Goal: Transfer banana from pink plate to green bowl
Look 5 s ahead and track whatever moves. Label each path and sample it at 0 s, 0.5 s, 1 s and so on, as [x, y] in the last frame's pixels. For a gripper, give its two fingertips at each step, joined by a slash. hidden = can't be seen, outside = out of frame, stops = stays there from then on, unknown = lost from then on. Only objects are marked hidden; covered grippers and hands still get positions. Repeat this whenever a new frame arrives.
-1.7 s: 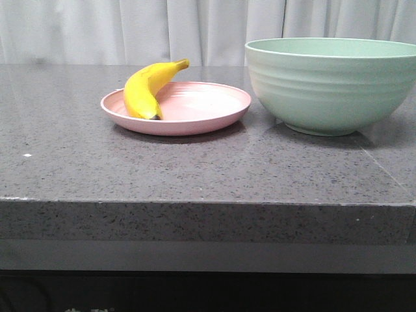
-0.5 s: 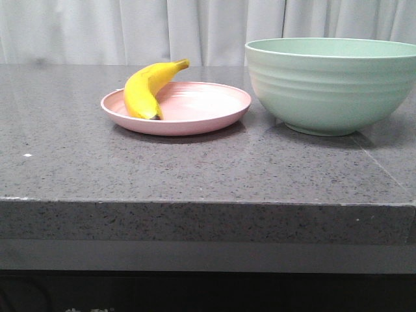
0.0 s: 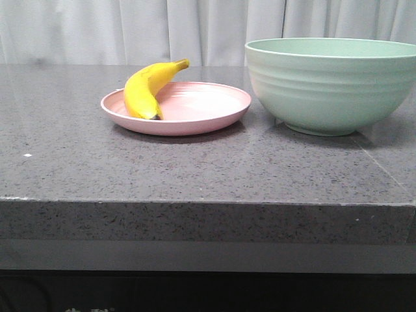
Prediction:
yellow banana: [149, 88] [149, 88] [149, 88] [149, 88] [149, 88] [149, 88] [149, 88] [149, 88] [168, 56] [187, 24] [197, 16]
robot's left gripper: outside outside outside outside outside outside [108, 66]/[150, 58] [121, 110]/[162, 104] [132, 111]/[153, 108] [140, 48]/[160, 48] [148, 29]/[166, 32]

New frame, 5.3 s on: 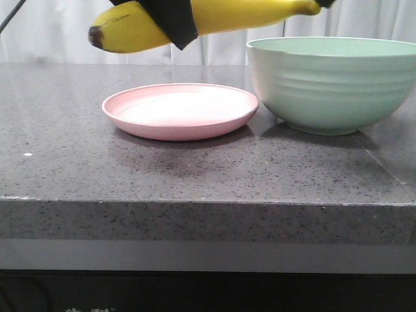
yellow banana: [198, 18] [198, 18] [197, 17] [195, 20] [199, 38] [235, 9] [306, 2] [340, 14] [354, 37] [369, 60] [373, 66]
robot's left gripper: [148, 29]/[166, 32] [148, 29]/[166, 32] [147, 29]/[165, 32] [145, 26]/[164, 31] [138, 6]/[177, 19] outside outside outside outside outside outside

